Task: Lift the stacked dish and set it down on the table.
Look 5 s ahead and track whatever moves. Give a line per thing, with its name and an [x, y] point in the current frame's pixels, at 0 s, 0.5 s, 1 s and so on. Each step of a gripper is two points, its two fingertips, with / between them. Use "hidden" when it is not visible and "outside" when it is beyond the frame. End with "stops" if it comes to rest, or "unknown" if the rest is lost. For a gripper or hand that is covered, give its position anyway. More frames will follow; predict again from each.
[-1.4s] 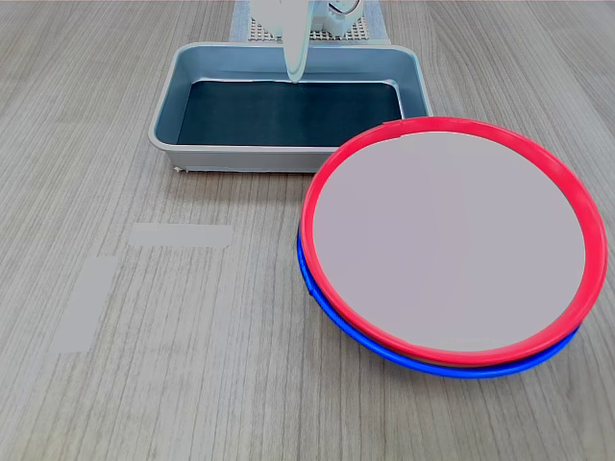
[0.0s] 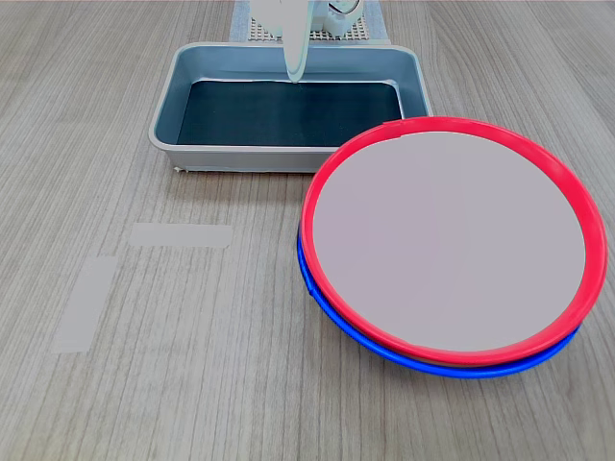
red-rimmed white bowl: [454, 242] [454, 242] [454, 242] [454, 242] [454, 245] [459, 246] [483, 191] [261, 120] [125, 216] [141, 249] [144, 255]
white robot gripper: [295, 82]/[293, 75] [300, 82]/[298, 75] [325, 55]/[332, 45] [368, 107]/[392, 107] [386, 160]/[413, 168] [394, 187]/[414, 199] [402, 135]/[422, 145] [276, 68]/[270, 74] [175, 160]/[160, 169] [183, 190]/[172, 200] [188, 196]/[181, 206]

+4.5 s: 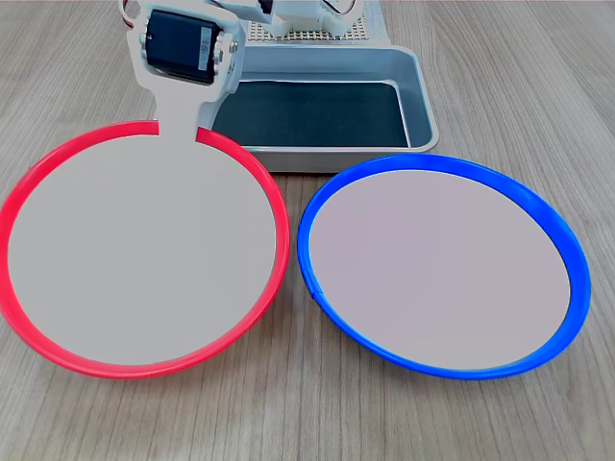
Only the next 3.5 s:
white robot gripper: [183, 190]/[172, 200] [188, 196]/[181, 206] [197, 169]/[193, 177] [205, 125]/[203, 130] outside outside [299, 83]/[297, 76] [299, 83]/[297, 76]

